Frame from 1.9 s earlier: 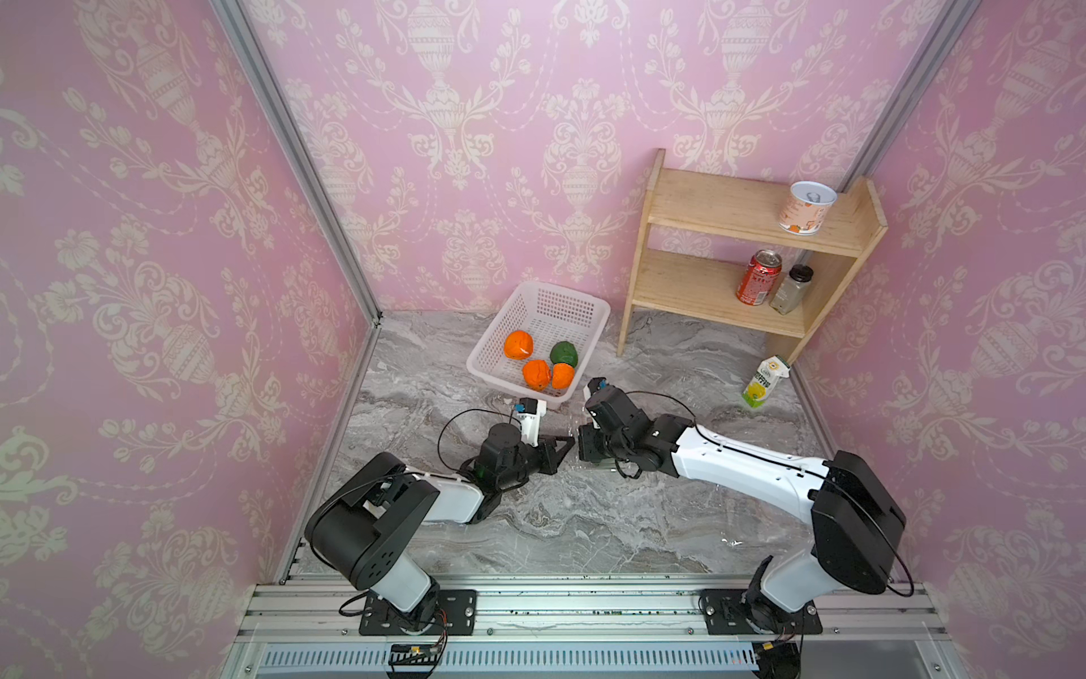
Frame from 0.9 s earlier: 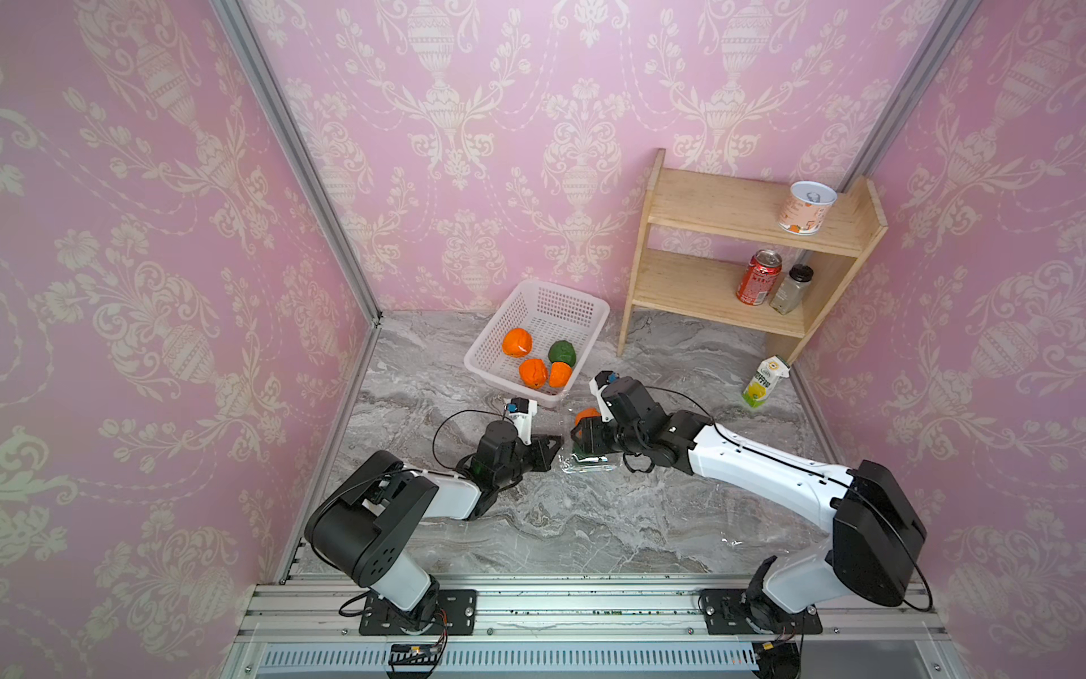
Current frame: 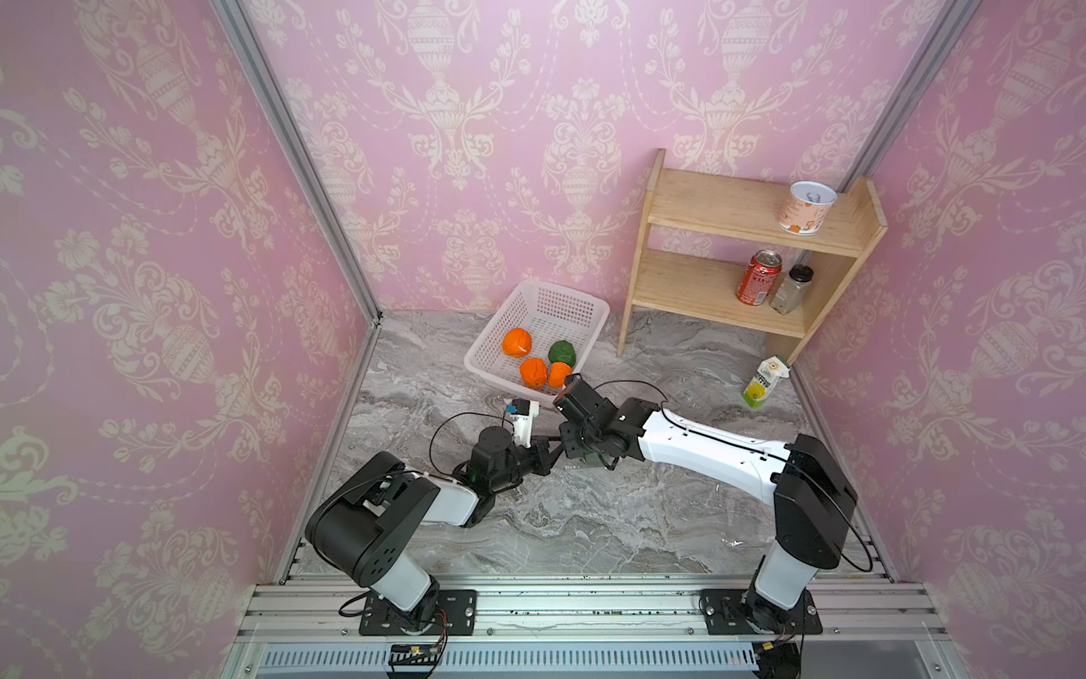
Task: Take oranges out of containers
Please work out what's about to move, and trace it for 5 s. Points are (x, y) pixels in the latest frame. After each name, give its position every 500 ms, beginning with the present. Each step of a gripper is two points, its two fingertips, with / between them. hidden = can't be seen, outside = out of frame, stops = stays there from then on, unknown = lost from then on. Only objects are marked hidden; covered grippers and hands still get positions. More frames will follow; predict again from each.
clear clamshell container: hidden (594, 441) (596, 441) (587, 436) (582, 436) (582, 437) hidden hidden (575, 426) stops
orange: hidden hidden hidden (594, 421) (577, 421) (577, 425) hidden hidden (570, 406) hidden (568, 409)

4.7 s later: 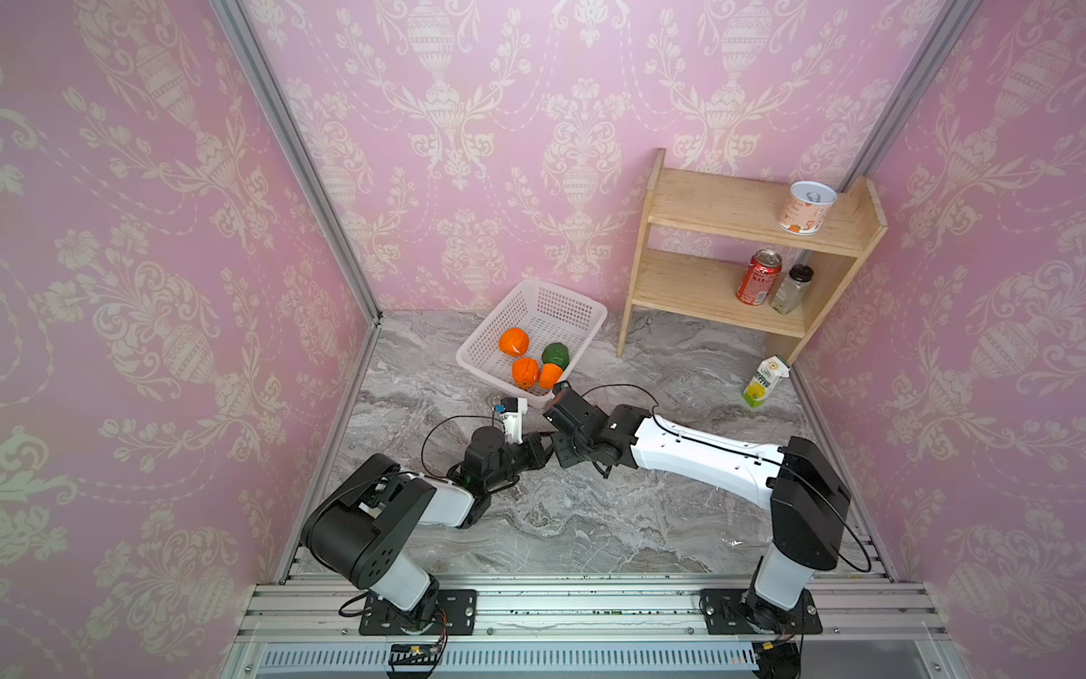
clear clamshell container: (574, 426) (574, 426) (587, 426) (598, 427) (606, 433) (599, 437) stops
green citrus fruit: hidden hidden (589, 440) (587, 441) (584, 444) (569, 445) (575, 448) (576, 449) (574, 447) (567, 408) (541, 357)
robot's left gripper: (562, 436)/(563, 435) (561, 436)/(562, 436) (560, 435)/(561, 435) (558, 436)/(559, 436) (545, 438)/(568, 437) (539, 432)/(569, 432) (521, 423)/(555, 425) (510, 424)/(546, 426) (507, 425)/(544, 428) (502, 422)/(540, 424) (494, 421)/(533, 423)
robot's right gripper: (569, 440)/(569, 440) (575, 438)/(575, 438) (621, 416)/(622, 416) (648, 420)/(657, 420) (646, 416)/(691, 420) (634, 418)/(680, 421) (568, 435)/(602, 430) (556, 450)/(587, 443) (561, 450)/(586, 445) (556, 413)/(580, 411) (532, 346)/(560, 345)

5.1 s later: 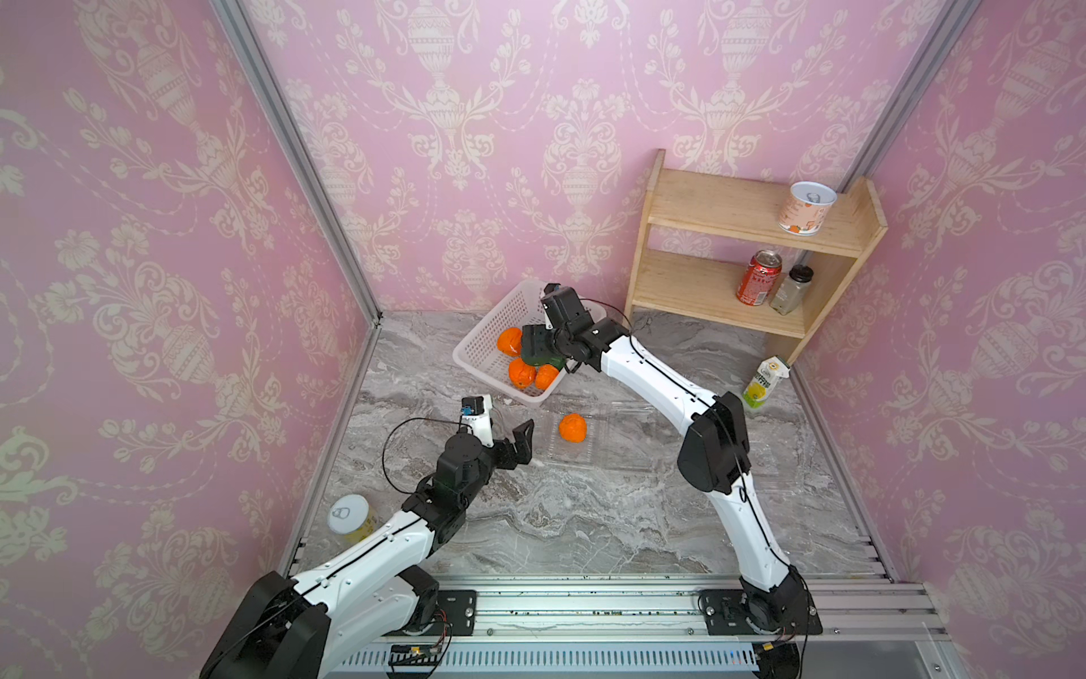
orange: (572, 428) (572, 428) (572, 428) (575, 429) (578, 425) (568, 404) (558, 346) (547, 329) (536, 339) stops
robot's right gripper: (523, 339)/(556, 336) (543, 357)/(579, 351) (570, 406)/(609, 399) (562, 421)/(593, 416) (564, 417)/(587, 414) (556, 393)/(575, 392) (537, 313)/(565, 317) (559, 334)/(594, 337) (642, 387)/(687, 385) (715, 416)/(760, 425) (702, 399)/(744, 405)

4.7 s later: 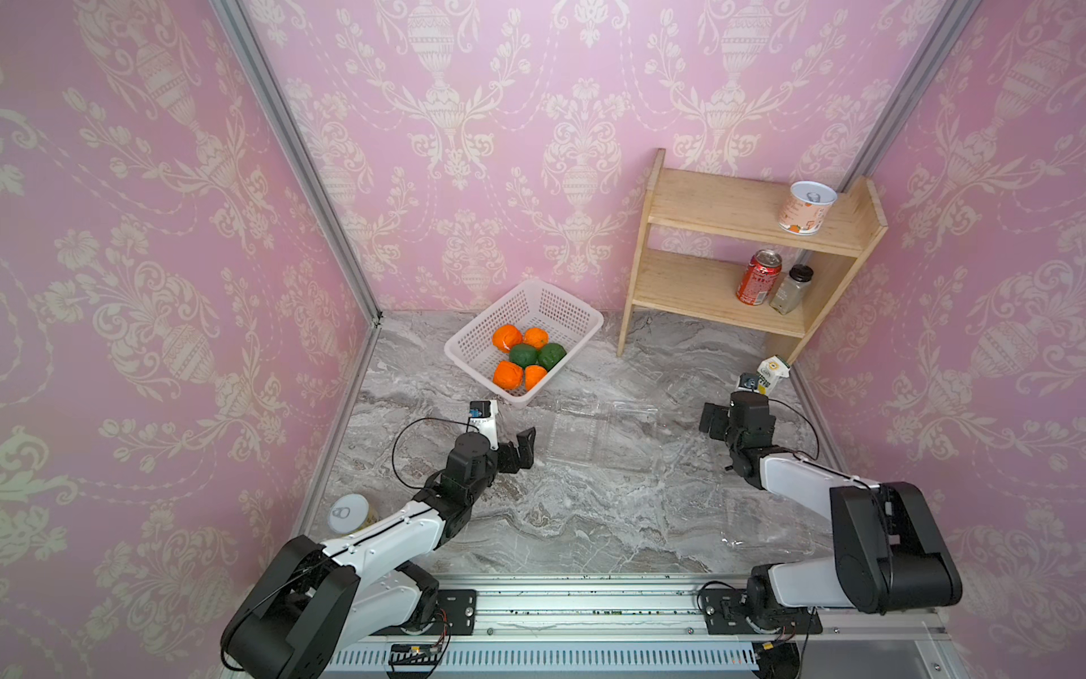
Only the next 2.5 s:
robot's left gripper: (495, 430)/(534, 431) (493, 430)/(533, 434) (446, 400)/(493, 401) (435, 410)/(476, 414) (407, 406)/(450, 403) (419, 406)/(461, 405)
robot's right gripper: (711, 408)/(754, 416) (696, 403)/(737, 407) (690, 402)/(731, 403) stops

